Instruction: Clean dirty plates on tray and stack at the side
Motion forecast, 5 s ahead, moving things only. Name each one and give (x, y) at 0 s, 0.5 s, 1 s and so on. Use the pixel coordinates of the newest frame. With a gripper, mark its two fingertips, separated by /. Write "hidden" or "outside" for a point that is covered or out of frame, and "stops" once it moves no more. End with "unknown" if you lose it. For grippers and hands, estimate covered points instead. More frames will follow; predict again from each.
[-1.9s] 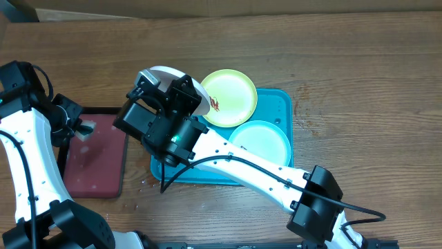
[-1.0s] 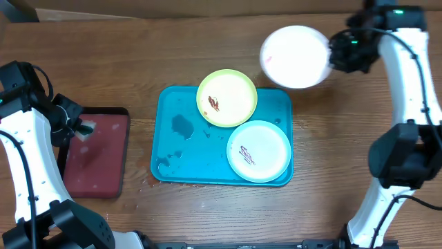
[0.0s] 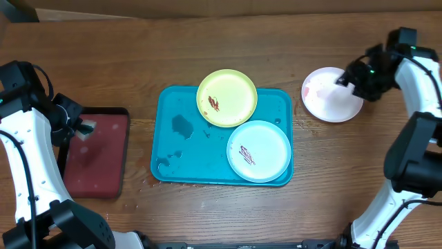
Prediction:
yellow plate: (227, 98) (227, 98) (227, 98) (224, 99) (200, 112) (193, 124) (193, 127) (193, 128) (192, 129) (191, 130) (188, 124)
green sponge: (85, 129) (87, 128) (87, 128) (88, 127) (138, 99) (177, 111) (198, 125) (199, 128) (197, 128) (194, 128) (151, 126)
robot's left gripper: (77, 125)/(77, 125) (79, 124)/(79, 124) (79, 124)/(79, 124) (80, 124)/(80, 124) (128, 97)/(128, 97) (176, 110)/(177, 110) (200, 123)/(200, 123) (166, 129)/(166, 129) (176, 104)/(176, 104) (189, 127)/(189, 127) (135, 124)/(136, 124)
robot's right gripper: (333, 82)/(349, 91) (242, 84)/(269, 79) (250, 90)/(267, 87) (253, 93)/(253, 93) (234, 105)/(234, 105) (223, 126)/(223, 126) stops

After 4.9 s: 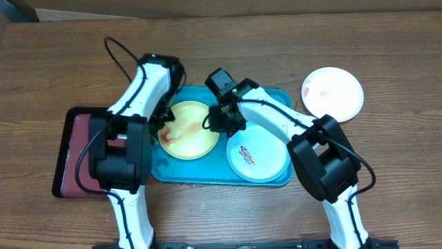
yellow plate: (189, 130) (188, 101) (187, 76) (201, 55) (267, 39) (313, 48) (347, 88) (339, 91) (333, 94) stops
green sponge: (160, 127) (113, 119) (85, 115) (84, 114) (84, 114) (84, 113) (84, 113) (84, 113) (85, 112) (89, 111) (90, 110)
robot's left gripper: (142, 132)/(142, 132) (113, 102)/(113, 102) (74, 112)/(74, 112) (77, 111)/(77, 110) (76, 110)/(76, 110) (76, 109)/(76, 109) (76, 109)/(76, 109) (76, 109)/(76, 108) (77, 108)/(77, 108) (82, 105)/(82, 105) (82, 105)/(82, 105)
robot's right gripper: (220, 129)/(221, 129) (226, 99)/(226, 99) (205, 65)/(205, 65) (205, 53)/(205, 53) (284, 36)/(284, 36) (354, 60)/(354, 60) (376, 105)/(376, 105) (368, 108)/(369, 109) (332, 99)/(348, 108) (268, 126)/(287, 117) (271, 138)/(287, 127)

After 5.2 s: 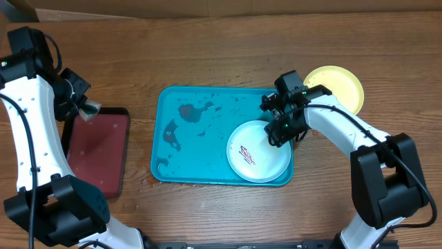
light blue plate: (259, 151) (255, 151) (244, 144) (225, 127) (220, 123) (218, 121) (220, 121) (224, 120) (224, 121) (224, 118) (221, 97)
green sponge: (90, 110) (90, 110) (105, 104) (164, 92) (212, 109) (221, 120) (217, 120) (220, 117) (204, 130) (166, 104) (138, 105)
robot's left gripper: (82, 105)/(82, 105) (82, 105)/(82, 104) (94, 97)/(94, 96) (168, 89)/(168, 89) (219, 108)/(219, 108) (223, 118)/(224, 118) (190, 115)/(191, 115) (222, 113)/(222, 113) (200, 126)/(200, 126) (157, 99)/(157, 99) (97, 101)/(97, 100)
robot's right gripper: (271, 141)/(286, 130) (274, 139)/(281, 135) (271, 133)/(271, 133) (251, 125)/(251, 125) (248, 124)/(248, 124) (249, 124)/(249, 124) (251, 124)/(251, 124) (255, 123)/(255, 123) (255, 123)/(255, 123) (254, 115)/(254, 115) (237, 86)/(237, 86)

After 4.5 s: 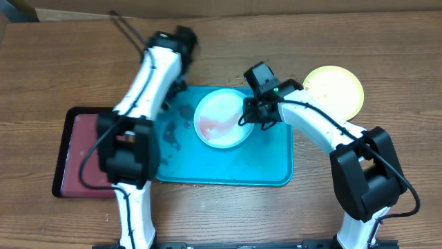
light blue plate: (224, 118) (221, 97) (219, 76) (235, 70) (300, 57) (328, 68) (333, 93) stops
green sponge: (166, 104) (138, 105) (110, 107) (99, 108) (99, 107) (99, 106) (99, 106) (106, 113) (94, 134) (94, 142) (96, 145)
robot's left gripper: (157, 99)/(157, 99) (97, 101)/(97, 100) (93, 102)/(93, 102) (93, 102)/(93, 102) (93, 102)/(93, 101) (93, 100)/(93, 100) (93, 100)/(93, 100) (103, 107)/(104, 107) (84, 130)/(85, 130) (93, 137)/(93, 137) (93, 152)/(105, 133)
robot's right gripper: (254, 115)/(254, 115) (237, 86)/(237, 86) (223, 57)/(223, 57) (236, 67)/(236, 67) (306, 61)/(306, 61) (377, 95)/(377, 95) (361, 100)/(372, 108) (296, 92)/(316, 99) (278, 92)/(303, 97) stops

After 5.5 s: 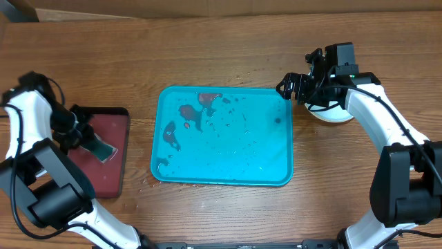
robot's left gripper: (95, 139)/(95, 139) (104, 152)/(104, 152) (86, 145)/(86, 145) (95, 154)/(95, 154) (100, 146)/(100, 146) (107, 155)/(107, 155) (95, 142)/(95, 142) (96, 154)/(103, 145) (43, 117)/(68, 84) (45, 147)/(73, 111) (77, 177)/(97, 142)
robot's right gripper: (277, 89)/(303, 95) (277, 89)/(303, 95) (277, 90)/(303, 95) (277, 90)/(303, 96) (277, 91)/(304, 97) (277, 91)/(304, 97) (278, 92)/(304, 97) (278, 92)/(304, 98) (283, 79)/(310, 85) (312, 99)/(349, 103) (347, 109)/(392, 117)

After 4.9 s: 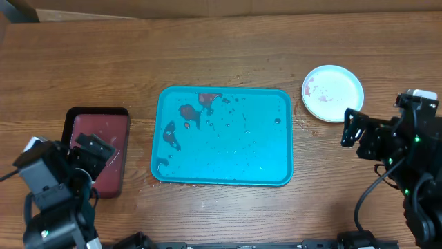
robot's left gripper: (73, 175)/(95, 140) (82, 173)/(98, 137) (47, 167)/(80, 132) (39, 214)/(66, 171) (38, 215)/(62, 170) stops
robot's right gripper: (347, 111)/(391, 118) (349, 102)/(394, 110) (355, 97)/(401, 107) (372, 79)/(421, 93) (386, 65)/(436, 82) (372, 74)/(420, 87) (353, 86)/(399, 95) (348, 105)/(391, 112) (329, 127)/(365, 127) (329, 134)/(365, 132) (324, 139)/(359, 139)

